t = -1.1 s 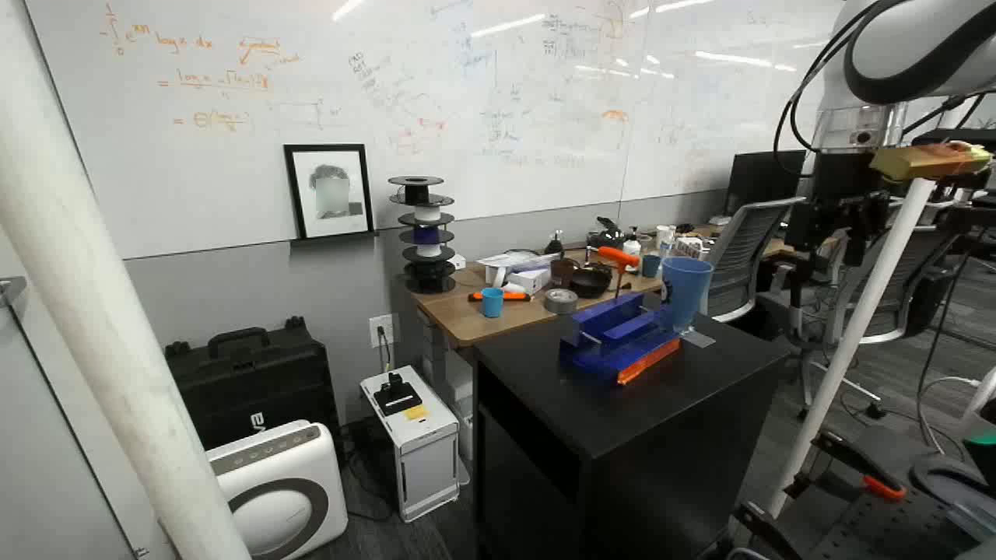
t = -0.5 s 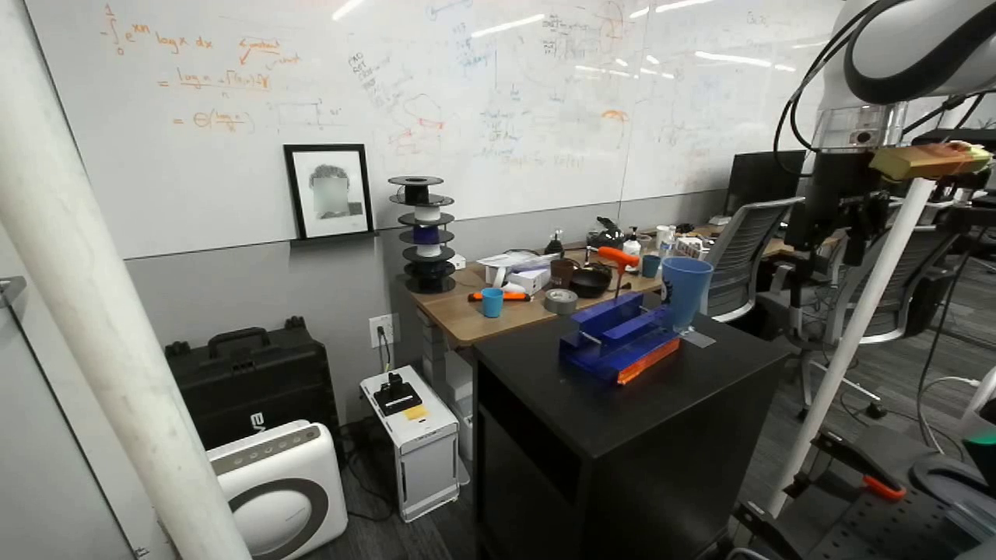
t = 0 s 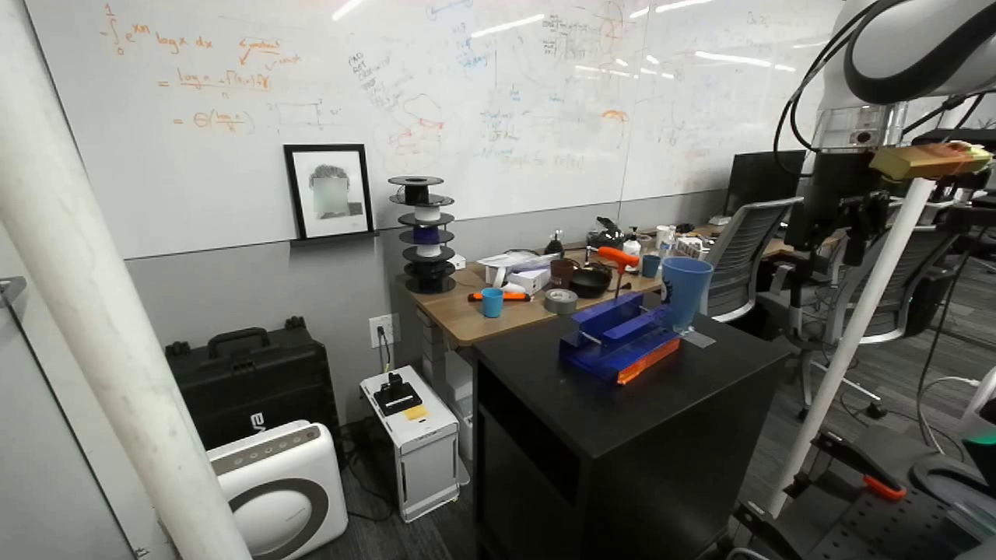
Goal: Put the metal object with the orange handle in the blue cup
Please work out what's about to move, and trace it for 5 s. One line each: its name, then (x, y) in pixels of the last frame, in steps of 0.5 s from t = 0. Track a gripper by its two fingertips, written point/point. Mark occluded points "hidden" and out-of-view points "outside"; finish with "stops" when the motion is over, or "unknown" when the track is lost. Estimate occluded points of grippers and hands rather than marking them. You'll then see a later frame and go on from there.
orange-handled metal hex key: (619, 269) (619, 269) (619, 269) (619, 269) (619, 269) (620, 270) (623, 269) (626, 255) (626, 224) (658, 198) (689, 217)
gripper: (848, 266)/(804, 276) (816, 248)/(771, 257) (732, 208)/(690, 213) (658, 215)/(619, 213) (644, 247)/(606, 248) (633, 266)/(605, 268) (623, 273)/(616, 274) (621, 259)/(614, 261) (626, 222)/(620, 223) (659, 189)/(653, 190) (696, 204)/(689, 205)

